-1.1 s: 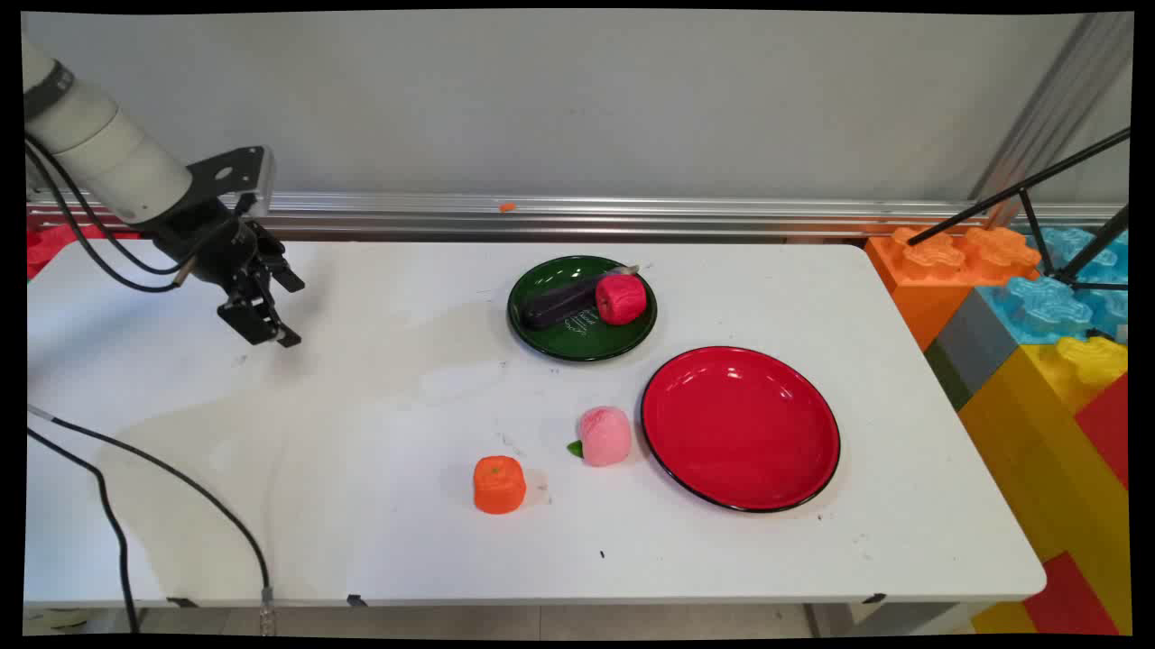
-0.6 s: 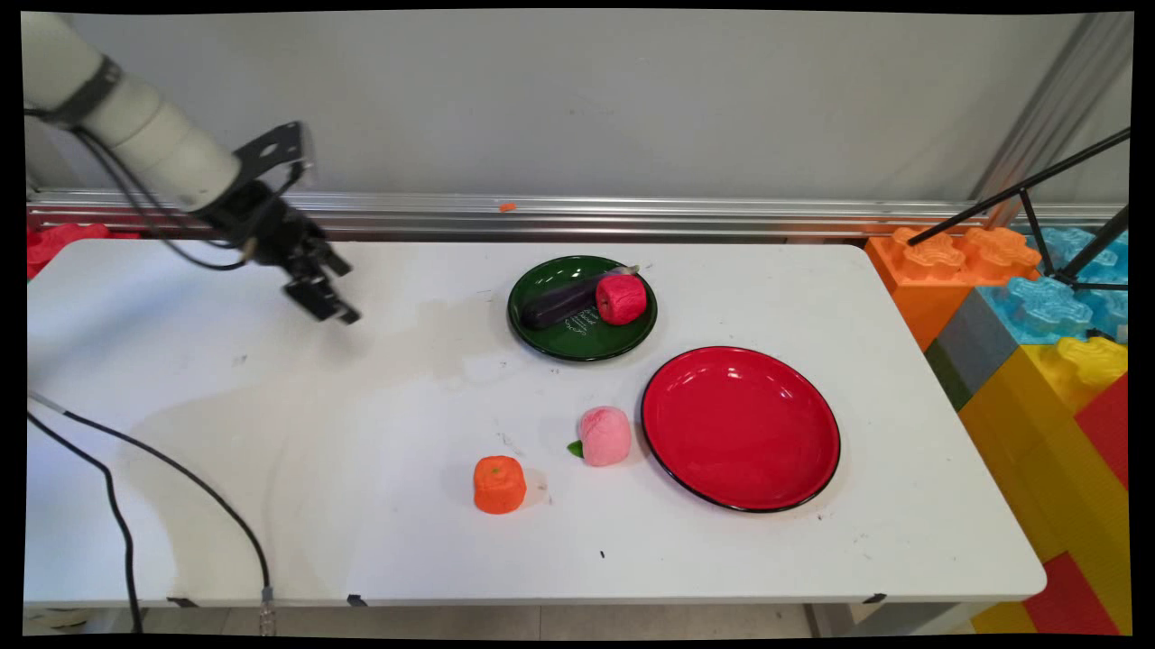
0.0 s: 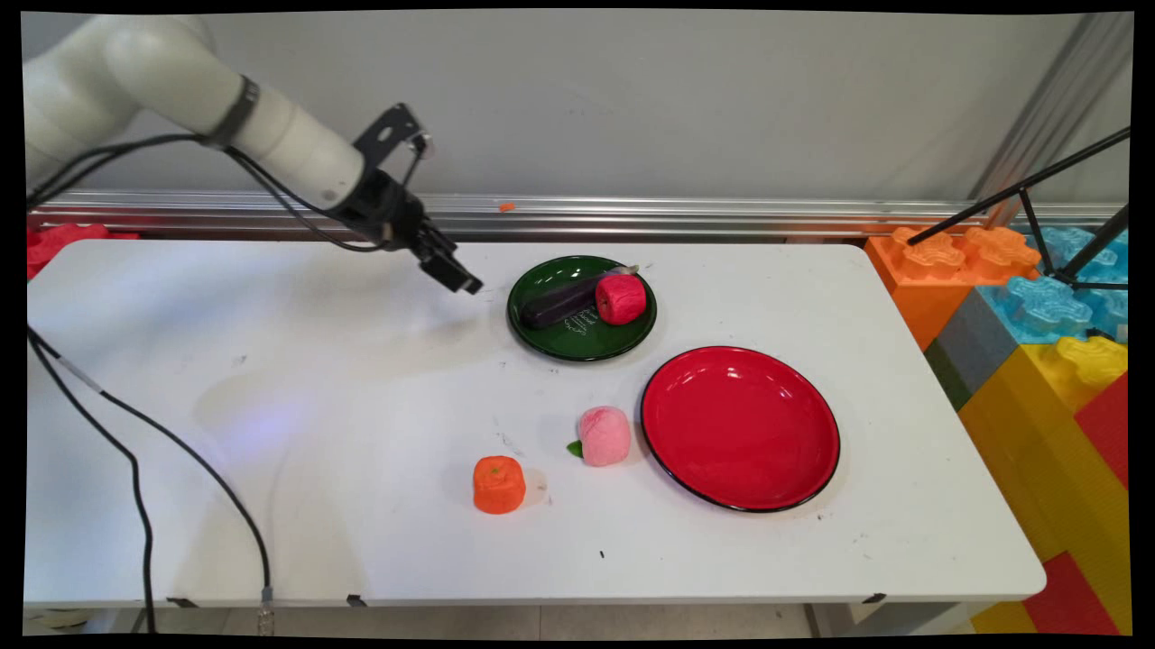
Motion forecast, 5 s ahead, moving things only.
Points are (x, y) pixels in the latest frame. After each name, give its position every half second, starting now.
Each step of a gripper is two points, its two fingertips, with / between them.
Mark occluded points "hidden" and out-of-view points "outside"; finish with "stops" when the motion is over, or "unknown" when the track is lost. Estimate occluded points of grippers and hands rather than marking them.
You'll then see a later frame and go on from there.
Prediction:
purple eggplant: (570, 297) (570, 297) (570, 297) (570, 297) (570, 297) (570, 285) (572, 268) (572, 256) (558, 268) (522, 311) (502, 345)
black robot gripper: (475, 290)/(455, 252) (527, 299)/(507, 265) (546, 320)/(529, 286) (550, 324)/(534, 291) (548, 320)/(536, 295) (545, 306)/(536, 287) (543, 287)/(535, 269) (537, 276)/(532, 256) (516, 283)/(516, 261) (475, 316)/(484, 292) (452, 348)/(465, 325)

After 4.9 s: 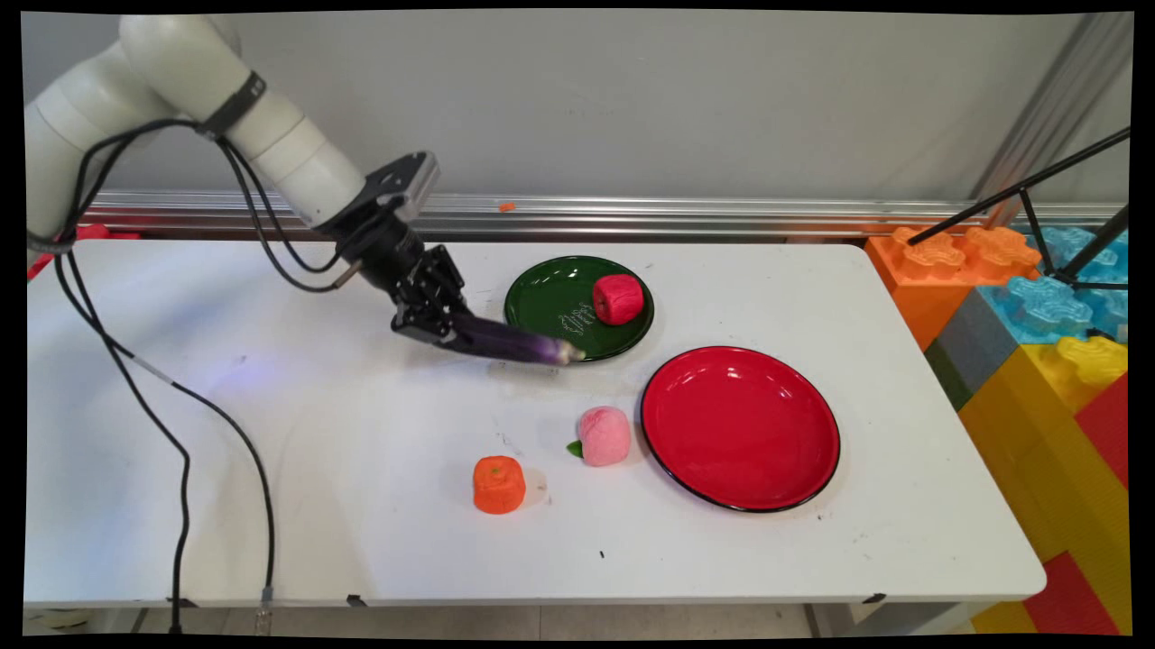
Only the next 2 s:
purple eggplant: (502, 341) (507, 371) (527, 384) (539, 388) (543, 389)
black robot gripper: (451, 344)/(464, 321) (458, 375)/(471, 351) (479, 388)/(490, 364) (492, 395)/(503, 368) (494, 398)/(511, 366)

